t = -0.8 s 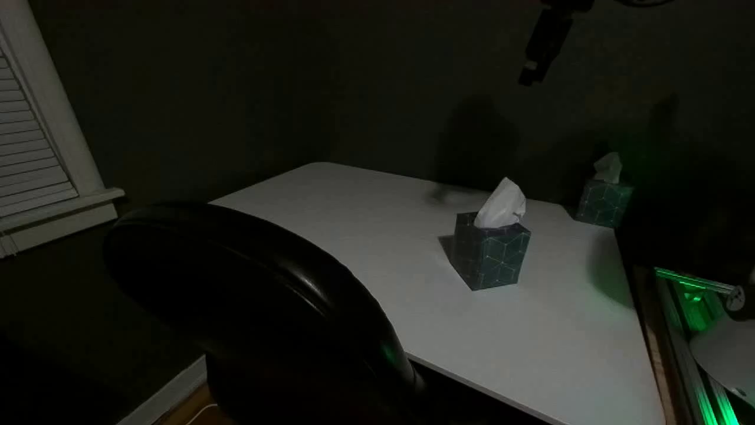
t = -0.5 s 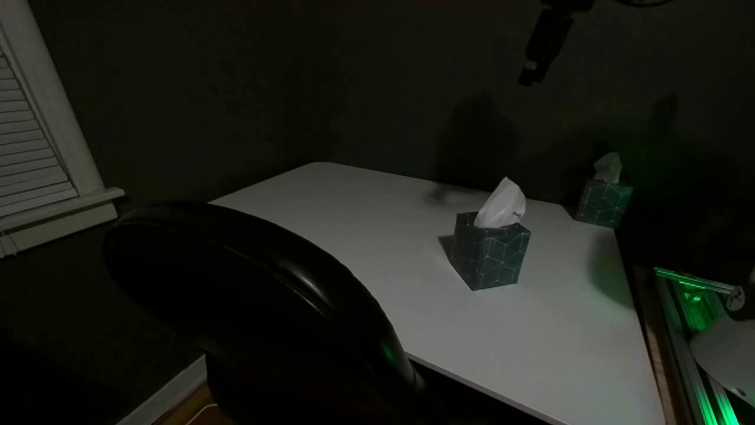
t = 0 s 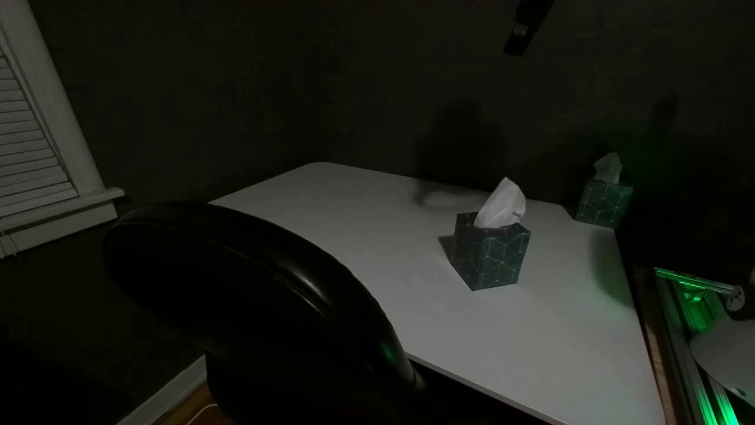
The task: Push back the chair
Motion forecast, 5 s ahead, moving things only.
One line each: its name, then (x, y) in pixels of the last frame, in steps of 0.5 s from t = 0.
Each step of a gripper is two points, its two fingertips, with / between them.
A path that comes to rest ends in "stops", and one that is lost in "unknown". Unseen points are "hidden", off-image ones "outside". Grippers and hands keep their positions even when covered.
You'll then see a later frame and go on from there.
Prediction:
black office chair: (274, 333) (274, 333) (274, 333) (274, 333) (274, 333) (273, 333) (259, 340) (228, 352) (177, 375) (142, 392) (127, 399)
gripper: (516, 56)/(511, 57) outside (361, 56)/(379, 75) (320, 111)/(339, 137) (292, 158)/(319, 197) (264, 197)/(303, 241) (242, 225)/(295, 266) (208, 241)/(270, 286) (137, 262)/(204, 321) outside (119, 220)/(150, 274)

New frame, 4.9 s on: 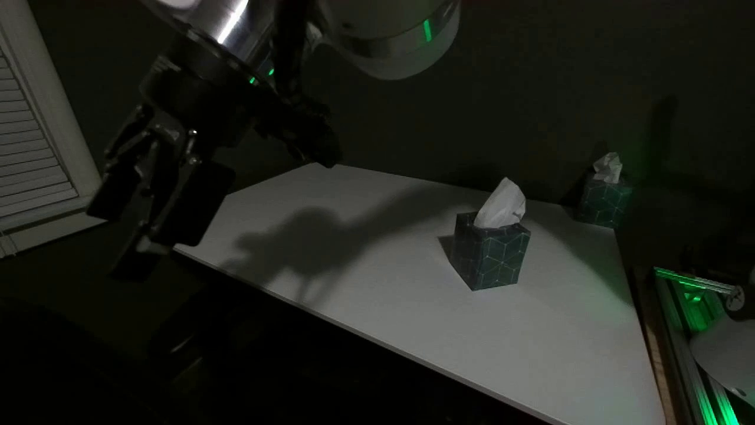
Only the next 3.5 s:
black office chair: (127, 399) (127, 399) (127, 399) (114, 404) (103, 409) (98, 411) stops
gripper: (96, 219)/(123, 277) (148, 291)/(201, 347) (123, 350)/(190, 417) (76, 394)/outside outside outside (239, 228)/(250, 263) (343, 206)/(357, 227)

